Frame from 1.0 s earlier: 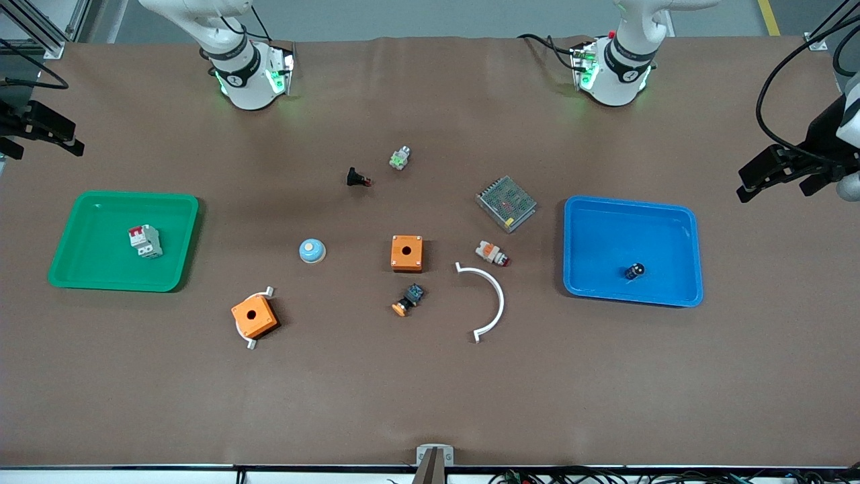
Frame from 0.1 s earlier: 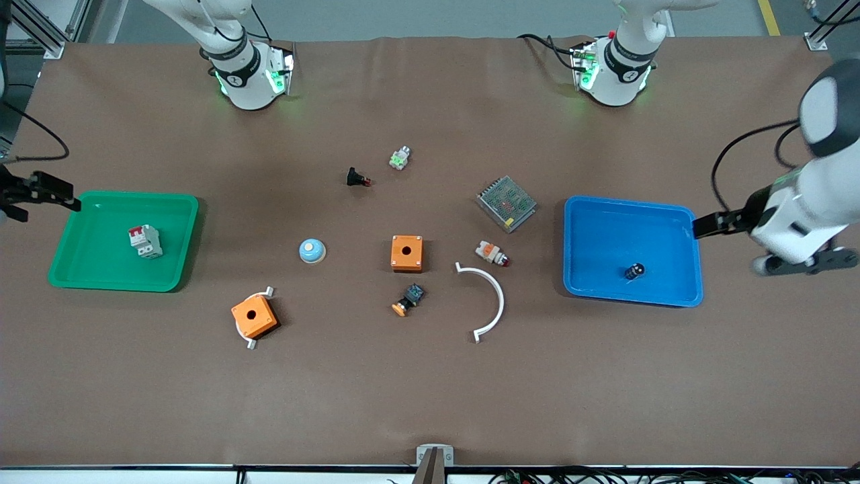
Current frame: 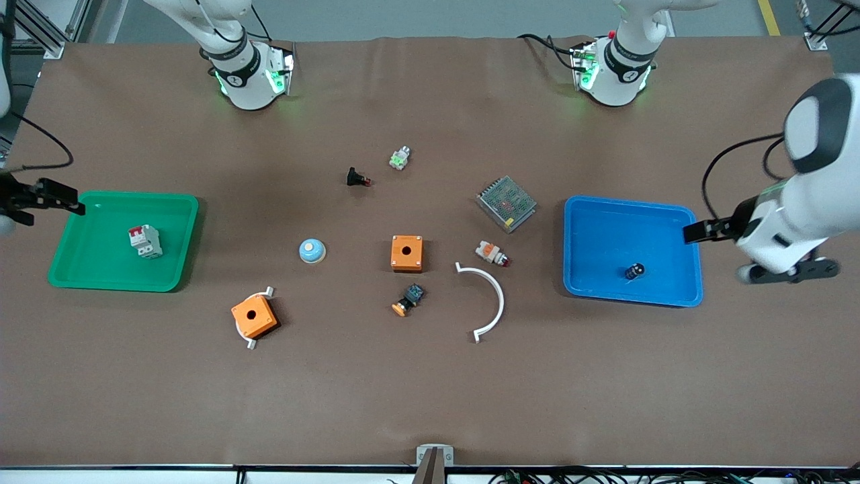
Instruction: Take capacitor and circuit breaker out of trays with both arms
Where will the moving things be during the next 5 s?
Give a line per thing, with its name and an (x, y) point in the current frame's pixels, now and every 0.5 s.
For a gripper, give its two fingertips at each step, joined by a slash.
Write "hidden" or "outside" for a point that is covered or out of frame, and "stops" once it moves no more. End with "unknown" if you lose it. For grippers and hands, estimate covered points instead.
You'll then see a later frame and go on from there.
white and red circuit breaker: (145, 241) (145, 241) (145, 241) (145, 241) (145, 242) (144, 246) (163, 248) (253, 254) (309, 265) (343, 274) (344, 274)
small black capacitor: (634, 270) (634, 270) (634, 270) (634, 270) (633, 275) (628, 289) (558, 302) (495, 314) (470, 309) (456, 305) (457, 305)
robot's left gripper: (687, 239)/(734, 235) (641, 258)/(681, 257) (626, 269)/(662, 270) (626, 270)/(654, 271) (631, 270)/(644, 270) (622, 291)/(635, 289) (554, 300)/(566, 294) (490, 314)/(498, 304) (447, 305)/(454, 294) (450, 306)/(459, 295) (464, 324)/(482, 304)
robot's right gripper: (35, 221)/(82, 211) (82, 249)/(122, 234) (94, 250)/(131, 234) (121, 251)/(155, 235) (127, 250)/(153, 238) (139, 251)/(152, 244) (155, 249)/(171, 243) (247, 253)/(264, 251) (316, 271)/(330, 271) (339, 273)/(354, 275) (335, 276)/(353, 278)

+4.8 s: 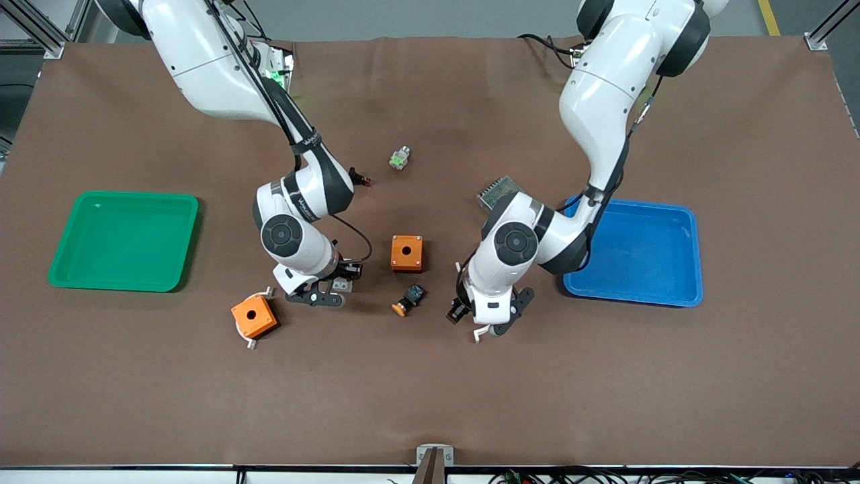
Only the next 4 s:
robot's left gripper: (453, 316)/(467, 299) (520, 318)/(550, 298) (609, 301)/(653, 290) (679, 277)/(728, 271) (688, 234)/(738, 230) (690, 221)/(743, 225) (715, 207)/(775, 211) (728, 206)/(789, 209) unknown
robot's right gripper: (337, 276)/(352, 277) (319, 271)/(354, 274) (256, 254)/(301, 255) (142, 202)/(193, 199) (45, 144)/(102, 142) (32, 151)/(87, 150) (38, 143)/(92, 142) (36, 146)/(89, 143) unknown

